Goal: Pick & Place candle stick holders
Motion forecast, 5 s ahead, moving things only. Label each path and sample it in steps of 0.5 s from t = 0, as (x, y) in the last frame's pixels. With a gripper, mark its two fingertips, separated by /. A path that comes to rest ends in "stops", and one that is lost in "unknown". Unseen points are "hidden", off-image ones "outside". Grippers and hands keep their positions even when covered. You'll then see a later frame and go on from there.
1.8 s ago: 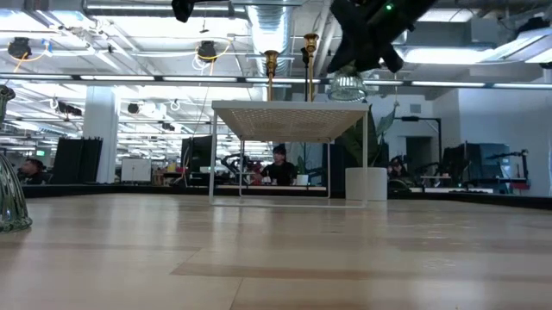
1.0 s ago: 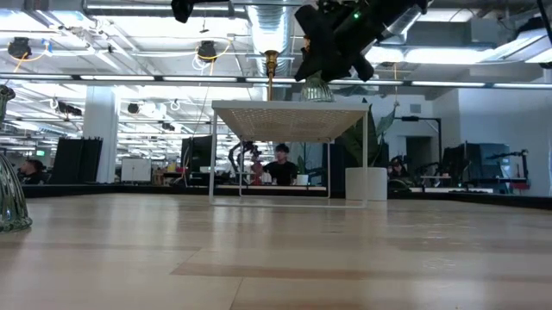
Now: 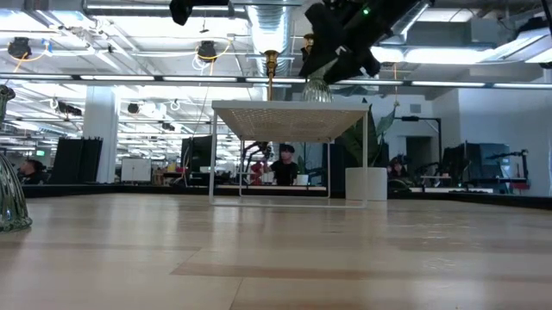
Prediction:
robot's left gripper: (226, 4)/(226, 3) (226, 5)/(226, 4) (226, 2)/(226, 2) (226, 1)/(226, 0) (228, 6)/(228, 6) (163, 1)/(163, 0) outside outside outside outside outside
robot's right gripper: (300, 76)/(317, 85) (313, 42)/(327, 59) outside/(349, 23) (384, 29)/(385, 33) (382, 38)/(382, 39) (384, 48)/(384, 48) (385, 49)/(385, 49) (378, 46)/(378, 46) (369, 67)/(369, 67) (378, 59)/(378, 59) (381, 53)/(381, 53)

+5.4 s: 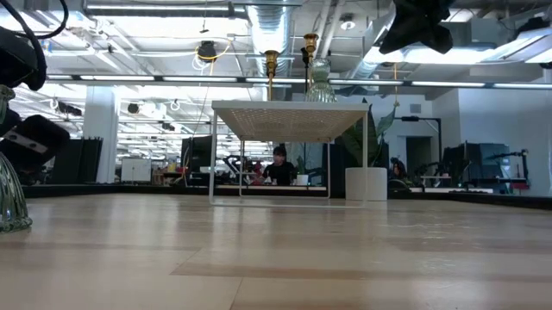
ribbed green glass candle holder: (4, 162) (4, 162) (4, 162) (4, 161) (5, 159) (6, 157) (13, 148) (28, 130) (49, 80) (136, 22) (207, 29)
robot's left gripper: outside outside (25, 154)/outside (11, 146)/outside (18, 161)/outside (34, 159)/outside (23, 147)/outside (68, 117)/(32, 97) (92, 83)/(65, 63) (171, 16)/outside outside
robot's right gripper: (381, 54)/(381, 54) (381, 53)/(381, 53) (381, 53)/(381, 53) (381, 53)/(381, 53) (381, 54)/(381, 54) (383, 55)/(383, 55) (389, 60)/(389, 60) (393, 63)/(393, 63) (395, 65)/(395, 65) stops

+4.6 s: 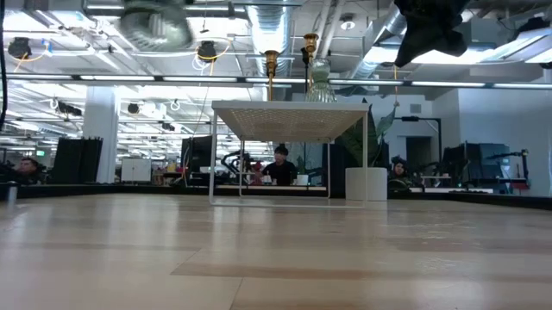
ribbed green glass candle holder: (157, 10) (220, 34) (262, 59) (268, 79) (271, 83) stops
robot's left gripper: outside (249, 8)/outside (275, 54)/(280, 49) (280, 79)/(286, 75) (281, 87)/(287, 82) (281, 90)/(289, 83) (277, 92)/(290, 83) (258, 70)/(268, 58) (237, 9)/(237, 3) outside outside
robot's right gripper: (396, 66)/(396, 66) (398, 67)/(398, 67) (399, 67)/(399, 67) (399, 67)/(399, 67) (400, 68)/(400, 68) (401, 69)/(401, 69) (405, 71)/(405, 71) (405, 71)/(405, 71) (405, 71)/(405, 71) (399, 64)/(399, 64) (418, 14)/(418, 14)

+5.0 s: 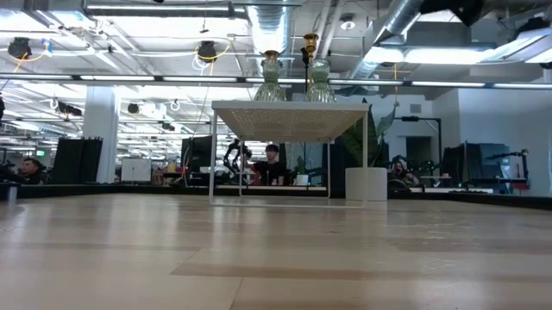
robot's right gripper: (418, 14)/(418, 14) (452, 4)/(452, 4) (474, 2)/(474, 2) outside outside outside (476, 12)/(476, 12) (452, 15)/(452, 15) (446, 71)/(446, 71) stops

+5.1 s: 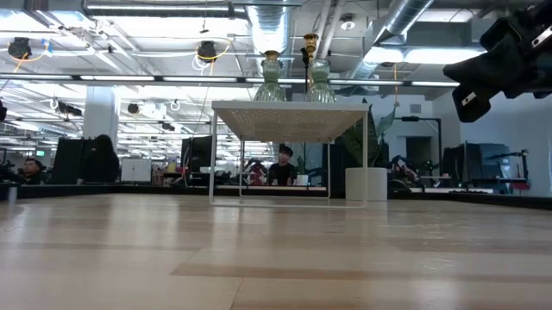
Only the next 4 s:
robot's left gripper: outside outside (130, 26)/(130, 26) (134, 88)/(134, 88) (134, 102)/(133, 102) (132, 117)/(132, 117) (130, 129)/(130, 129) stops

